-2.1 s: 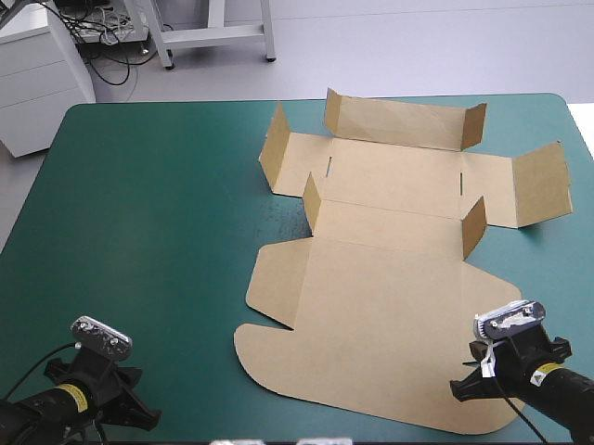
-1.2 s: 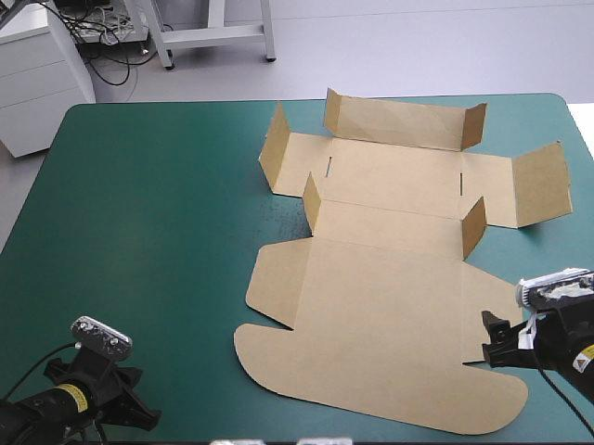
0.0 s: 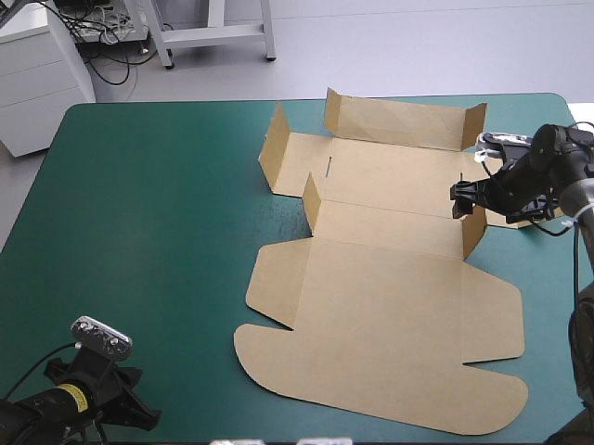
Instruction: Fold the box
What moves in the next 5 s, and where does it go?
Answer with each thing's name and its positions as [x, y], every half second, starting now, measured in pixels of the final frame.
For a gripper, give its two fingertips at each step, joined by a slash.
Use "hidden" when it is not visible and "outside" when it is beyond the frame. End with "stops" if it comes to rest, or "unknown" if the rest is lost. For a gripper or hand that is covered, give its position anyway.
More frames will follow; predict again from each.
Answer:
brown cardboard box: [394, 260] [394, 260] [394, 259] [394, 257] [385, 241] [356, 244] [338, 255] [321, 266] [316, 269] stops
right gripper: [455, 217]/[507, 222] [451, 229]/[498, 234] [471, 228]/[475, 228] [471, 212]/[476, 212] [451, 172]/[455, 170] [403, 170]/[406, 167] [363, 179]/[365, 176] [324, 189]/[324, 185] [321, 194]/[324, 185] [334, 181]/[349, 152] [414, 169]/[444, 158]

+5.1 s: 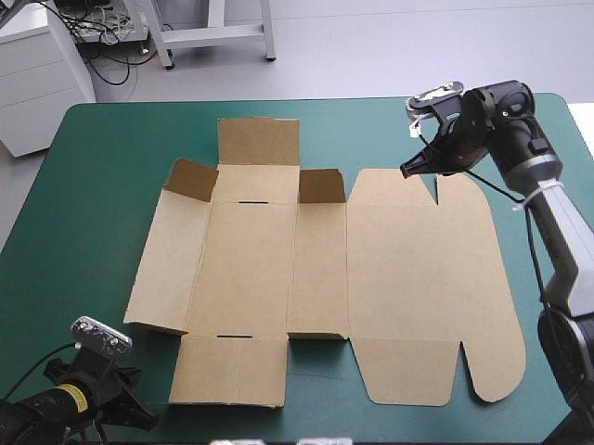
left gripper: [133, 385]/[133, 385] [120, 341]/[120, 343] [106, 298]/[108, 301] [166, 240]/[168, 243] [191, 236]/[199, 245] [168, 231]/[157, 242] [149, 230]/[116, 243] [154, 248]/[118, 262] [175, 264]/[138, 275] [184, 270]/[157, 277] [183, 272]/[173, 276]
right gripper: [428, 167]/[460, 159] [456, 214]/[480, 208] [485, 260]/[500, 257] [502, 297]/[506, 295] [510, 307]/[514, 305] stops

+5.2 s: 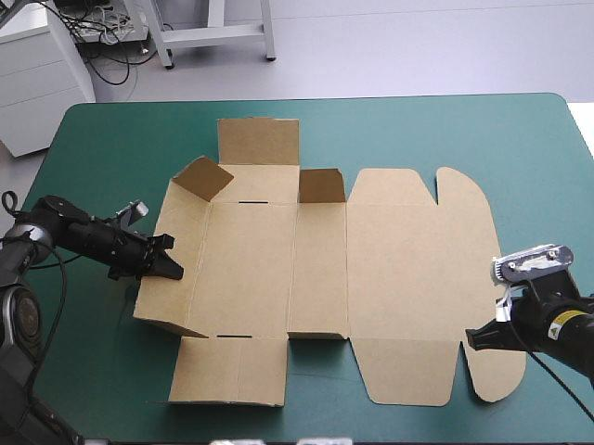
brown cardboard box: [318, 268] [320, 251] [326, 236] [330, 249] [330, 270] [325, 284] [317, 297] [311, 305] stops
left gripper: [182, 273]/[179, 275] [193, 226]/[190, 229] [212, 183]/[209, 186] [237, 146]/[234, 144] [259, 146]/[258, 143] [266, 165]/[266, 161] [268, 185]/[268, 181] [270, 198]/[271, 191] stops
right gripper: [509, 307]/[512, 305] [509, 307]/[512, 305] [509, 307]/[512, 305] [509, 307]/[512, 305] [509, 307]/[512, 305] [509, 307]/[512, 305] [504, 306]/[508, 304] [500, 286]/[506, 284] [486, 245]/[496, 242] [461, 197]/[476, 194] [436, 148]/[456, 146]

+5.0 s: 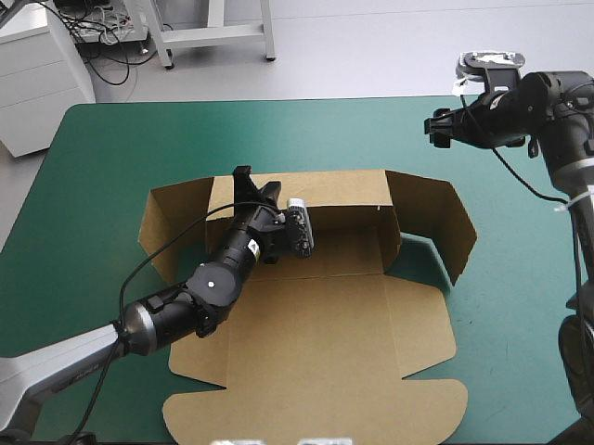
brown cardboard box: [308, 306] [308, 306] [305, 307] [302, 309] [300, 309] [295, 313] [294, 313] [293, 312] [293, 312] [293, 312] [318, 317]
left gripper: [271, 198]/[274, 189] [271, 198]/[274, 189] [271, 198]/[274, 189] [271, 198]/[274, 189] [271, 198]/[274, 189] [271, 198]/[274, 189] [271, 198]/[274, 188] [272, 197]/[276, 188] [272, 197]/[276, 188] [273, 198]/[276, 188] [307, 249]/[304, 186]
right gripper: [434, 145]/[455, 143] [419, 168]/[444, 169] [416, 193]/[435, 194] [411, 225]/[420, 225] [391, 235]/[395, 237] [384, 251]/[387, 253] [363, 249]/[367, 252] [354, 241]/[358, 244] [367, 232]/[382, 229] [375, 227]/[383, 224] [384, 221]/[390, 219]

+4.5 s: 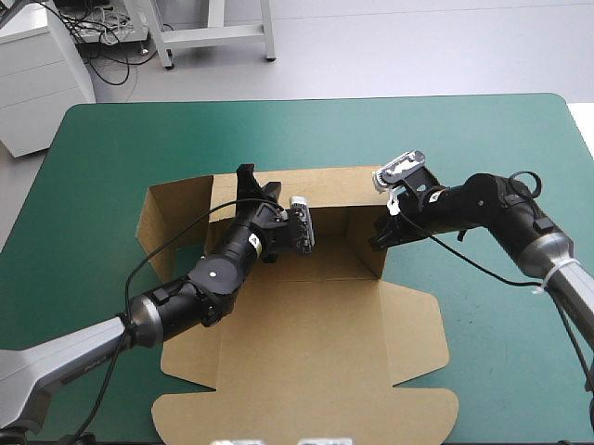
brown cardboard box: [292, 311] [318, 317] [320, 317] [321, 317] [321, 317] [338, 315] [354, 306] [348, 296] [342, 294] stops
left gripper: [272, 197]/[276, 188] [306, 248]/[304, 185] [307, 267]/[301, 210] [237, 213]/[217, 180] [143, 182]/[130, 170] [96, 188]/[94, 185] [93, 191]/[91, 189] [93, 188]/[91, 185] [94, 187]/[92, 184] [93, 195]/[91, 192] [93, 197]/[91, 194]
right gripper: [375, 227]/[382, 224] [384, 221]/[390, 219] [386, 219]/[393, 217] [386, 219]/[393, 217] [386, 219]/[393, 217] [401, 214]/[408, 212] [415, 199]/[421, 198] [405, 192]/[420, 191] [384, 181]/[429, 177] [391, 190]/[442, 185] [390, 215]/[439, 211]

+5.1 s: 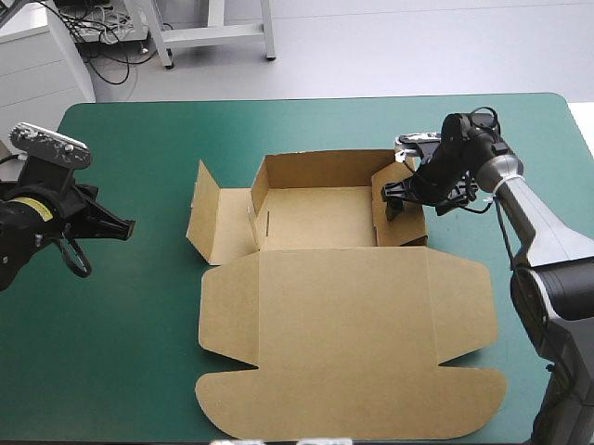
brown cardboard box: [342, 294] [352, 299] [361, 274] [370, 247] [379, 221] [374, 221] [370, 221] [365, 219] [356, 212] [348, 204] [335, 192]
left gripper: [93, 197]/[91, 194] [96, 197]/[94, 195] [131, 197]/[130, 194] [167, 196]/[166, 193] [203, 196]/[203, 192] [220, 186]/[220, 182] [237, 177]/[236, 172] [253, 168]/[252, 162] [262, 158]/[261, 153] [271, 149]/[271, 143] [265, 141]/[263, 127]
right gripper: [390, 220]/[438, 215] [409, 222]/[417, 220] [427, 192]/[434, 191] [444, 163]/[451, 161] [462, 133]/[468, 131] [449, 132]/[456, 130] [436, 131]/[443, 129] [425, 129]/[432, 127] [421, 127]/[428, 125] [417, 124]/[424, 122] [409, 123]/[416, 121]

